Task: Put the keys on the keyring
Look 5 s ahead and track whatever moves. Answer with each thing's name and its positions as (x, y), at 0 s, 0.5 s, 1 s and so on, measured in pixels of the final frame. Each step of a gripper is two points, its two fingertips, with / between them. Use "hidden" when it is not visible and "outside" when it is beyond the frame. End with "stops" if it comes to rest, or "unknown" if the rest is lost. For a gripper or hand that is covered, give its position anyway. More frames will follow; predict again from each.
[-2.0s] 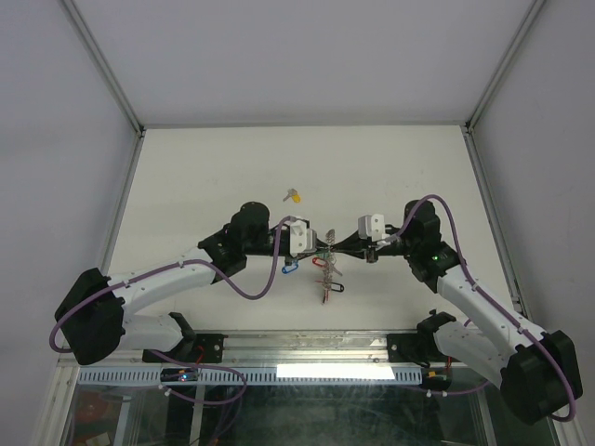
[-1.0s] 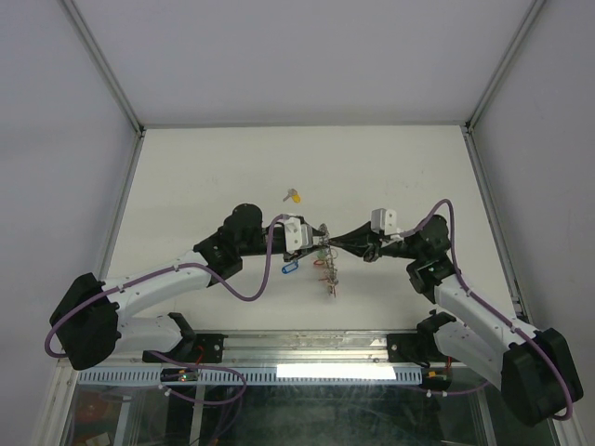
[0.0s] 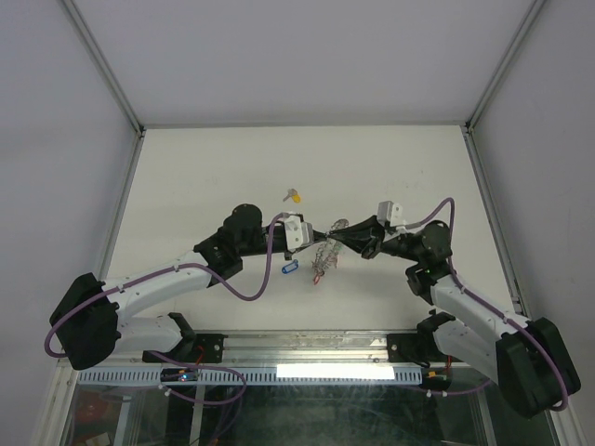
metal keyring with tagged keys: (329, 248) (329, 252) (328, 257) (327, 259) (327, 258) (326, 258) (326, 259) (326, 259) (319, 257) (316, 257) (310, 257)
robot's left gripper: (325, 235)/(326, 237) (327, 235)/(327, 237) (318, 228)/(321, 247) (323, 234)/(325, 245) (327, 243)/(327, 250) (328, 242)/(328, 249) (328, 245)/(329, 248) (327, 244)/(327, 246) (319, 244)/(319, 245) (316, 237)/(316, 239) (309, 238)/(309, 239)
robot's right gripper: (329, 233)/(329, 233) (327, 230)/(327, 230) (328, 236)/(328, 236) (327, 243)/(327, 243) (328, 241)/(328, 241) (327, 243)/(327, 243) (327, 244)/(327, 244) (327, 244)/(327, 244) (330, 243)/(330, 238) (329, 245)/(329, 240) (322, 244)/(322, 240)

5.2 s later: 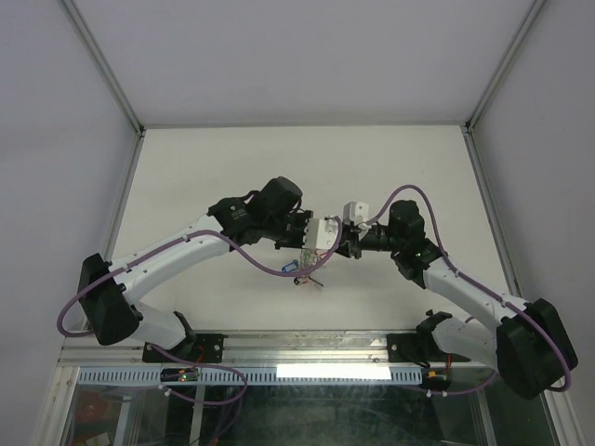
metal keyring with tagged keys: (308, 257) (306, 257) (305, 257) (304, 257) (304, 257) (304, 257) (307, 258) (315, 259) (323, 260) stops
robot's left gripper: (307, 237)/(306, 239) (305, 239)/(305, 240) (305, 240)/(305, 241) (305, 240)/(305, 241) (305, 240)/(305, 241) (305, 240)/(305, 241) (309, 233)/(308, 241) (307, 229)/(308, 246) (308, 232)/(310, 246) (317, 238)/(317, 248) (321, 237)/(321, 246)
robot's right gripper: (318, 245)/(318, 240) (310, 239)/(311, 234) (309, 240)/(310, 235) (308, 243)/(308, 238) (306, 242)/(307, 237) (305, 240)/(305, 240) (308, 244)/(308, 244) (317, 243)/(317, 243) (325, 242)/(325, 242) stops

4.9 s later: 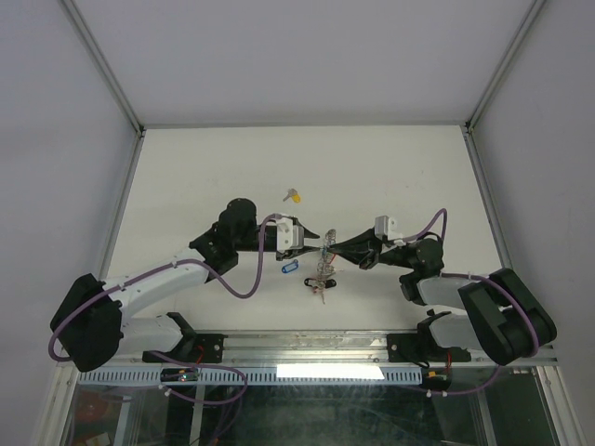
robot's left gripper: (320, 238)/(320, 247) (321, 244)/(320, 251) (322, 245)/(321, 251) (322, 248)/(322, 249) (322, 250)/(322, 251) (323, 247)/(322, 255) (326, 241)/(325, 249) (327, 242)/(327, 250) stops

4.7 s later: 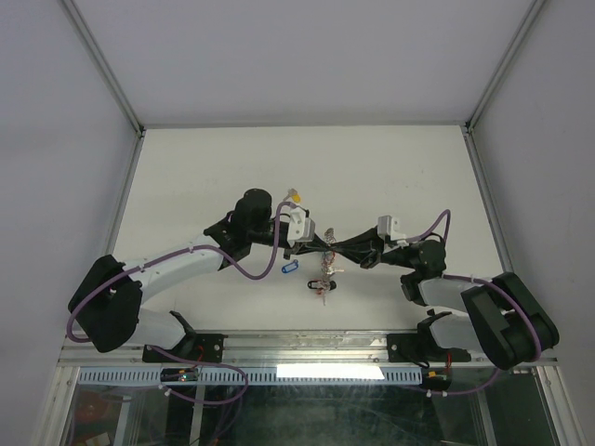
metal keyring with tagged keys: (327, 262) (319, 260) (308, 255) (307, 257) (307, 259) (308, 261) (311, 262) (313, 263) (314, 261) (317, 262) (320, 262)
robot's left gripper: (328, 247)/(328, 249) (319, 245)/(319, 246) (308, 234)/(308, 236) (307, 240)/(306, 241) (307, 241)/(307, 242) (308, 242)/(308, 244) (308, 243)/(308, 244) (309, 240)/(308, 244) (302, 236)/(300, 247) (311, 240)/(311, 249) (316, 243)/(316, 251)
robot's right gripper: (328, 245)/(328, 245) (331, 243)/(332, 238) (330, 241)/(332, 236) (323, 240)/(324, 235) (316, 245)/(317, 237) (312, 246)/(314, 238) (310, 244)/(311, 238) (310, 241)/(310, 241) (319, 240)/(319, 240) stops

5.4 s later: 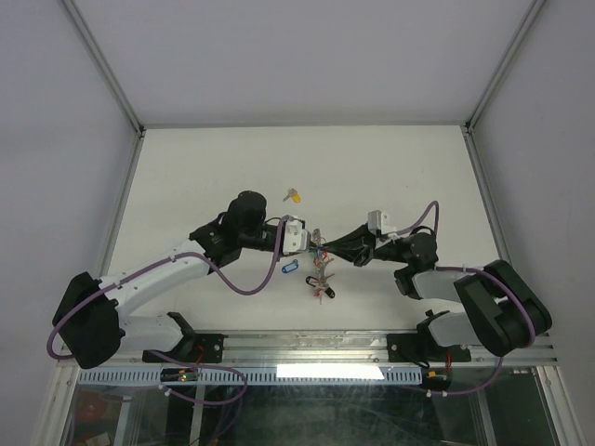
metal keyring with tagged keys: (320, 262) (321, 263) (322, 263) (322, 262) (322, 261) (322, 261) (317, 260) (307, 256) stops
robot's left gripper: (317, 247)/(317, 250) (317, 249)/(316, 250) (317, 249)/(317, 250) (320, 245)/(319, 252) (323, 243)/(323, 250) (324, 247)/(324, 249) (315, 243)/(315, 244) (302, 235)/(302, 236) (308, 237)/(307, 238) stops
robot's right gripper: (321, 245)/(321, 245) (322, 245)/(322, 245) (322, 243)/(322, 243) (323, 242)/(323, 242) (323, 242)/(323, 242) (324, 243)/(324, 243) (327, 244)/(329, 237) (328, 239)/(330, 231) (317, 241)/(319, 234) (309, 242)/(310, 235) (308, 241)/(309, 234)

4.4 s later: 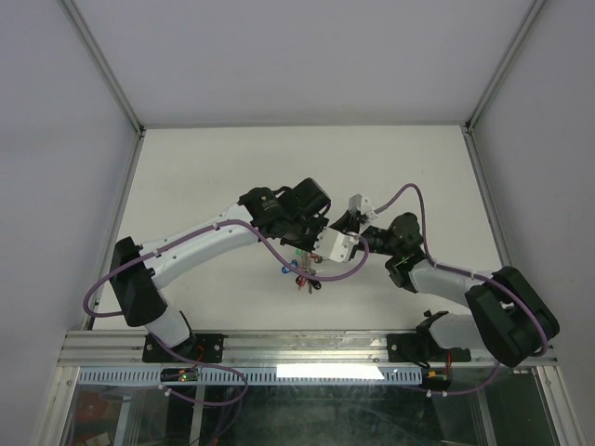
metal keyring with tagged keys: (308, 260) (308, 260) (308, 260) (309, 261) (315, 260) (317, 259) (317, 260) (317, 260) (315, 258) (305, 248) (303, 236)
robot's left gripper: (305, 236)/(304, 237) (306, 237)/(305, 238) (307, 238)/(306, 239) (305, 231)/(302, 240) (299, 232)/(299, 242) (317, 232)/(317, 239) (317, 237)/(317, 246) (318, 243)/(318, 246) (316, 238)/(316, 239) (307, 227)/(307, 228) (306, 218)/(306, 219)
robot's right gripper: (309, 243)/(311, 236) (308, 240)/(309, 233) (308, 238)/(308, 238) (313, 240)/(313, 240) (319, 239)/(319, 239) (319, 240)/(319, 240) (319, 241)/(319, 241) (319, 242)/(319, 242) (320, 241)/(320, 238) (330, 237)/(333, 228) (342, 228)/(348, 217)

